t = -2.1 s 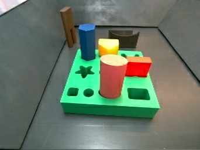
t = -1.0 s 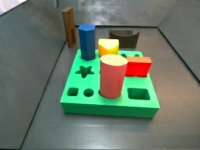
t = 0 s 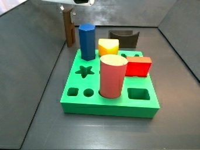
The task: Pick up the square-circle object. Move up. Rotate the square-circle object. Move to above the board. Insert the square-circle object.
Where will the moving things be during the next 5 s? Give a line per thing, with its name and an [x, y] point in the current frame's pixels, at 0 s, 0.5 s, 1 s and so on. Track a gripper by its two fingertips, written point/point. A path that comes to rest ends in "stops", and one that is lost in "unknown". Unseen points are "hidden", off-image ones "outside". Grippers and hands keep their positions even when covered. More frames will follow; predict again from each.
brown two-legged square-circle peg: [69, 27] [69, 26] [69, 23] [71, 14] [79, 5] [86, 1] [86, 4] [86, 16] [86, 20] [87, 24] [87, 27]
gripper: [74, 22]/[66, 21] [74, 22]/[66, 21] [75, 20]/[67, 19] [73, 8]/[64, 7] outside outside outside [92, 2]/[82, 2] [92, 17]/[83, 17] [99, 18]/[79, 17] [98, 1]/[76, 2]

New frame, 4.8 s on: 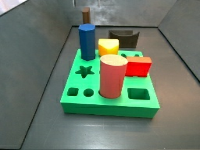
brown two-legged square-circle peg: [87, 27] [87, 27] [87, 27] [87, 27] [87, 27] [87, 27] [87, 27] [88, 27] [89, 18] [91, 7] [93, 0]
gripper: [99, 8]/[77, 8] [98, 3]/[77, 2] [96, 4]/[79, 1] [93, 5]/[81, 1] [90, 5]/[84, 0] [87, 6]/[87, 0] [87, 16]/[88, 10] [88, 23]/[88, 20] [91, 10]/[91, 8] outside outside

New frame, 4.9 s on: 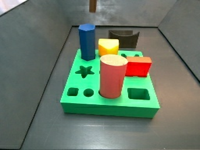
brown two-legged square-circle peg: [93, 0] [94, 0] [95, 0] [98, 0] [99, 0] [96, 0] [81, 16] [73, 42] [72, 57] [74, 60] [76, 61]
gripper: outside outside outside outside outside outside outside [85, 39]/[66, 36] [83, 54]/[65, 52] [90, 58]/[71, 56] [92, 57]/[73, 56]

